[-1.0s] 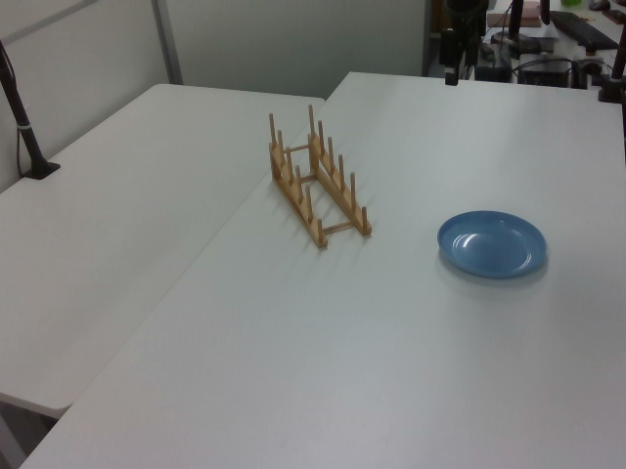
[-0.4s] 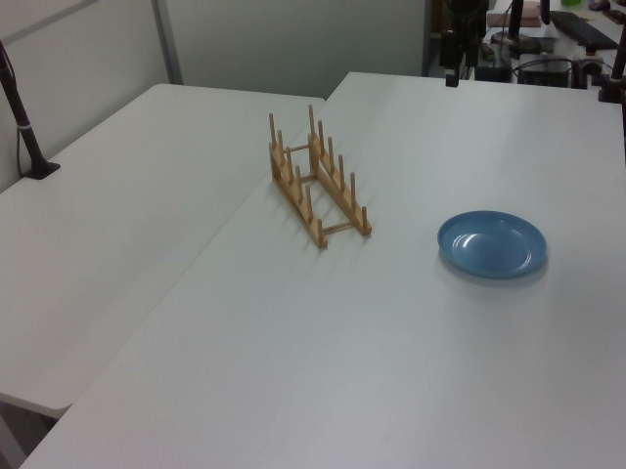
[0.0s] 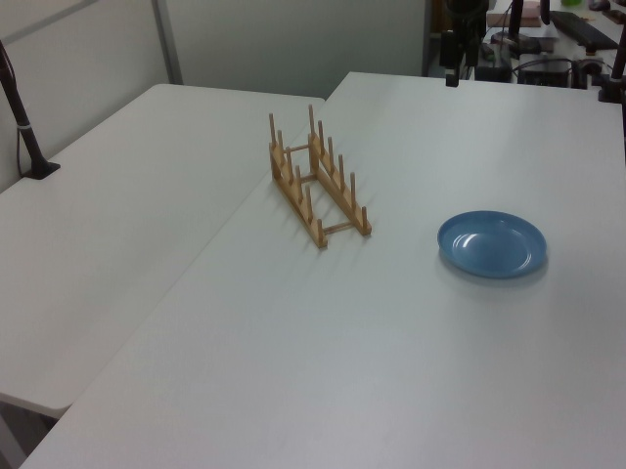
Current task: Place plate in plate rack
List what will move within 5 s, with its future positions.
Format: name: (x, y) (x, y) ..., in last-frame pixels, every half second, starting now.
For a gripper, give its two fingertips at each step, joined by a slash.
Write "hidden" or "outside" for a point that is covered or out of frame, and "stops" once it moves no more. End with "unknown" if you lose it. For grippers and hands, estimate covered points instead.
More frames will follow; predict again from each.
blue plate: (492, 244) (492, 244) (492, 244) (492, 244) (492, 244) (492, 244) (489, 238) (457, 210) (388, 143) (339, 104) (308, 81)
gripper: (471, 67)/(452, 86) (471, 67)/(453, 86) (469, 89)/(468, 109) (471, 134)/(479, 152) (472, 180)/(480, 196) (477, 207)/(484, 219) (479, 211)/(480, 213) (452, 173)/(453, 174) (402, 107)/(402, 108) (375, 74)/(374, 75) (351, 59)/(350, 60)

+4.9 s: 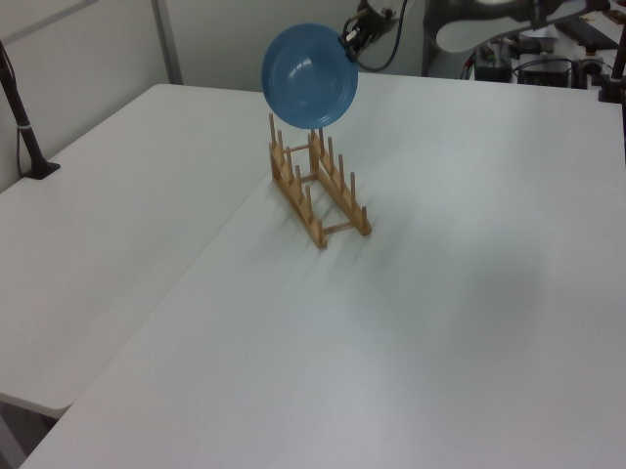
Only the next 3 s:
blue plate: (309, 76) (304, 122) (309, 147) stops
gripper: (353, 57)/(351, 58) (342, 95)/(341, 96) (343, 114)/(340, 116) (350, 103)/(328, 125) (371, 98)/(341, 119) (425, 83)/(406, 102) (469, 65)/(456, 81)

